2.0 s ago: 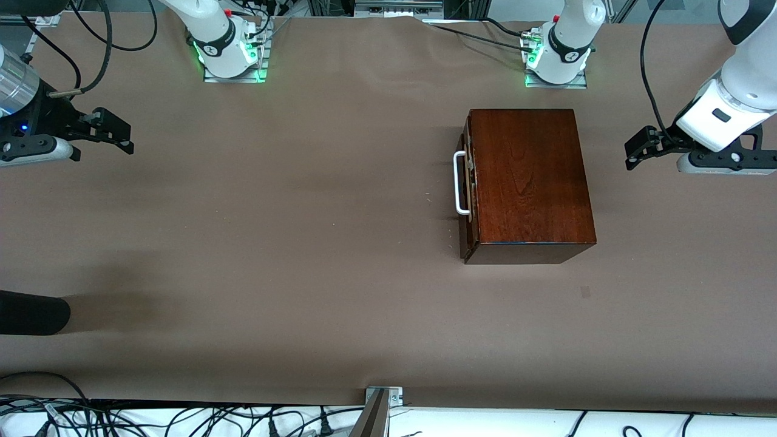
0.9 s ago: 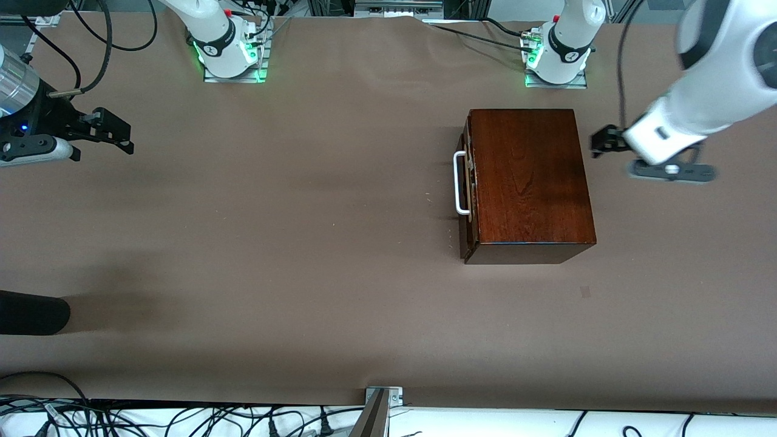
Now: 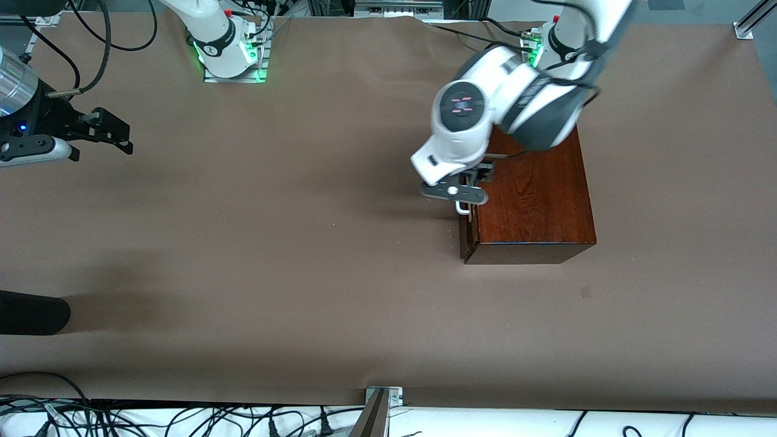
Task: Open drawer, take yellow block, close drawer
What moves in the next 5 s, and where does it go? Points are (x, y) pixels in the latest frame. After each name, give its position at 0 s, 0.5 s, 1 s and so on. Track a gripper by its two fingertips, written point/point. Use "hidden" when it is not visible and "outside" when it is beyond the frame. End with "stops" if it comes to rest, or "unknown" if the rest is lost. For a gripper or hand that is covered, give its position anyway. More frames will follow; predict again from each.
wooden drawer with white handle: (518, 186) (518, 186) (518, 186) (518, 186) (511, 186) (495, 186) (481, 186) (474, 186) stops
yellow block: hidden hidden hidden hidden (471, 169) (463, 169) (447, 169) (441, 169) stops
robot's left gripper: (439, 171)/(477, 176) (432, 175)/(467, 177) (429, 174)/(463, 175) (427, 178)/(460, 178) (418, 182)/(451, 181) (401, 183)/(434, 183) (381, 182)/(415, 183) (378, 184)/(413, 183) (429, 172)/(471, 173) (544, 187)/(592, 189) (629, 192)/(679, 197)
robot's right gripper: (80, 156)/(129, 150) (80, 156)/(129, 150) (80, 156)/(129, 150) (80, 156)/(129, 150) (80, 156)/(129, 150) (79, 156)/(128, 151) (77, 157)/(126, 151) (76, 158)/(125, 153) (105, 167)/(153, 159) (230, 172)/(267, 149) (386, 161)/(405, 131)

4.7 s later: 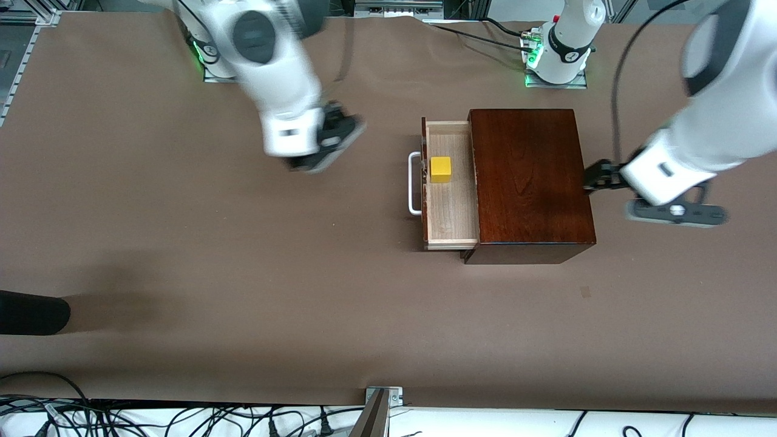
yellow block: (441, 169) (441, 169) (441, 169) (441, 169) (441, 169) (441, 167) (362, 187) (274, 211) (195, 252) (208, 244) (215, 238)
robot's left gripper: (589, 187)/(638, 192) (631, 180)/(680, 185) (631, 172)/(680, 176) (631, 170)/(680, 175) (631, 169)/(680, 174) (631, 168)/(680, 173) (632, 166)/(680, 170) (588, 140)/(633, 156) (467, 115)/(496, 144) (389, 130)/(404, 165) (387, 151)/(385, 185)
robot's right gripper: (306, 166)/(336, 139) (414, 167)/(426, 136) (438, 173)/(439, 143) (435, 182)/(436, 152) (438, 181)/(439, 154) (439, 176)/(440, 159) (411, 149)/(417, 129) (251, 217)/(274, 198) (171, 254)/(195, 244) (195, 244)/(215, 239) (209, 234)/(227, 232)

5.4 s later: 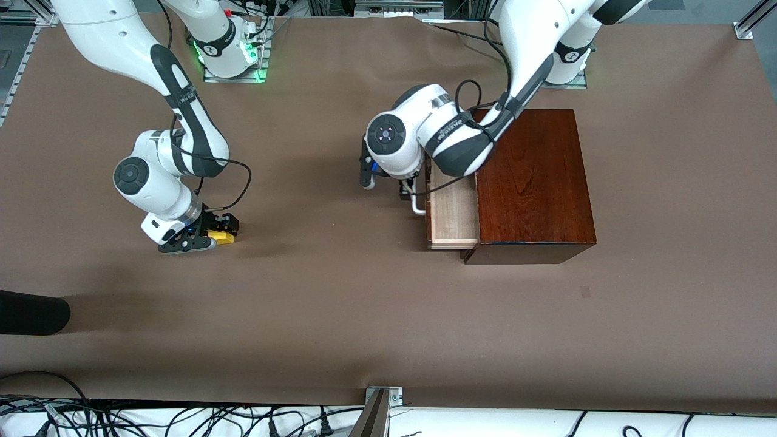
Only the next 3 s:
wooden drawer with white handle: (477, 186) (508, 186) (520, 186) stops
robot's left gripper: (413, 159)/(411, 192) (446, 161)/(446, 195) (456, 162)/(457, 197) (488, 154)/(495, 194) (605, 187)/(636, 227) (642, 173)/(695, 189) (642, 166)/(692, 173)
robot's right gripper: (207, 236)/(232, 233) (171, 224)/(208, 218) (125, 179)/(169, 169) (89, 166)/(139, 157) (72, 167)/(125, 160) (86, 163)/(138, 159) (89, 160)/(141, 158)

